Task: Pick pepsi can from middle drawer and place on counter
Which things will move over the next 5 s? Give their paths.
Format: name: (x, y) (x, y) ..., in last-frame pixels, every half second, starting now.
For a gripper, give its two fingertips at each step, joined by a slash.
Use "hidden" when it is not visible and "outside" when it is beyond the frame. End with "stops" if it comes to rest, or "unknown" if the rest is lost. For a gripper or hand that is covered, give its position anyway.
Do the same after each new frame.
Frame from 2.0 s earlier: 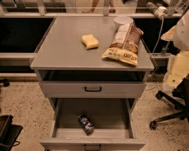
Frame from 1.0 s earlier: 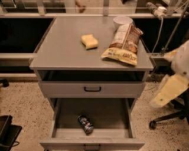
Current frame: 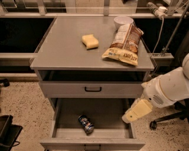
robot gripper with yellow fingers: (124, 120)/(142, 85) (112, 117)/(130, 88) (100, 114)/(118, 91) (95, 117)/(113, 95) (85, 119)/(102, 102) (84, 118)/(101, 102) (81, 119)/(97, 104) (75, 120)/(92, 109) (74, 123)/(91, 111) (72, 126)/(90, 114) (69, 129)/(92, 115)

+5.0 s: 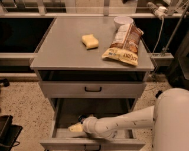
blue Pepsi can: (86, 124) (86, 124) (84, 124) (83, 125) (85, 122) (89, 115) (94, 106) (95, 110) (96, 119) (98, 126) (99, 127)
robot gripper with yellow fingers: (69, 129)/(92, 115) (70, 129)/(92, 117) (73, 126)/(88, 118) (76, 124)/(86, 118) (78, 121)/(88, 115) (83, 114)/(93, 109) (89, 105)/(99, 99) (90, 108)/(100, 102) (91, 116)/(101, 111) (93, 124)/(102, 118) (94, 124)/(103, 118)

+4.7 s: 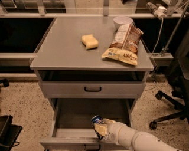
blue Pepsi can: (100, 127) (99, 126) (100, 113) (99, 94) (97, 90) (97, 88) (97, 75) (97, 60) (85, 51) (67, 48) (55, 49)
robot gripper with yellow fingers: (94, 125)/(104, 119) (94, 124)/(103, 118) (93, 111)/(103, 103) (91, 94)/(101, 82) (88, 92)/(98, 78) (87, 90)/(97, 75) (88, 77)/(97, 62) (88, 62)/(97, 46) (76, 53)/(83, 39) (59, 51)/(63, 38) (48, 52)/(51, 40)

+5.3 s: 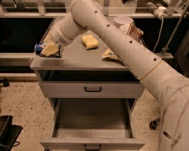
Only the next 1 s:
blue Pepsi can: (50, 50) (52, 50) (61, 50)
robot gripper with yellow fingers: (42, 54)/(45, 42) (44, 53)/(47, 41) (53, 53)/(56, 40)

